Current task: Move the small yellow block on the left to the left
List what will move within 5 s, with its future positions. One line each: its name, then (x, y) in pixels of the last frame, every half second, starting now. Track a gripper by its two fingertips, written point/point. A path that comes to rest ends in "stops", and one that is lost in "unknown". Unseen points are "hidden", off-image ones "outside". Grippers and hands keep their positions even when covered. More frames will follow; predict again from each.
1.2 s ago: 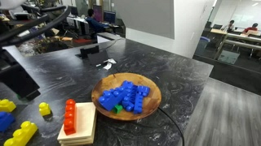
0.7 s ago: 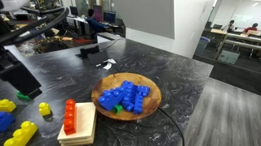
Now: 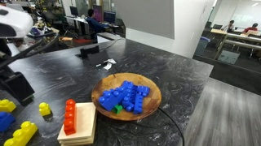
small yellow block: (44, 109) (44, 109) (44, 109) (44, 109) (44, 109) (44, 109) (44, 109) (44, 109) (44, 109) (41, 102) (40, 94)
black two-finger gripper: (9, 93)/(26, 103) (7, 94)/(26, 104) (4, 96)/(25, 104) (2, 98)/(25, 105) (4, 102)/(29, 107) (10, 105)/(35, 108) (22, 105)/(44, 107) (30, 106)/(50, 108) (35, 108)/(47, 109) (35, 102)/(44, 104) (34, 94)/(43, 95)

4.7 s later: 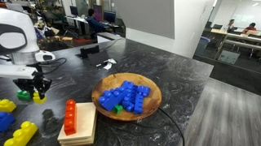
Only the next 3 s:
small yellow block: (39, 97) (40, 91) (41, 84) (42, 79) (43, 83) stops
black two-finger gripper: (33, 98)/(42, 99) (34, 91)/(43, 92) (36, 85)/(45, 84) (37, 80)/(47, 78) (38, 81)/(51, 78) (37, 80)/(54, 76) (35, 77)/(56, 72)

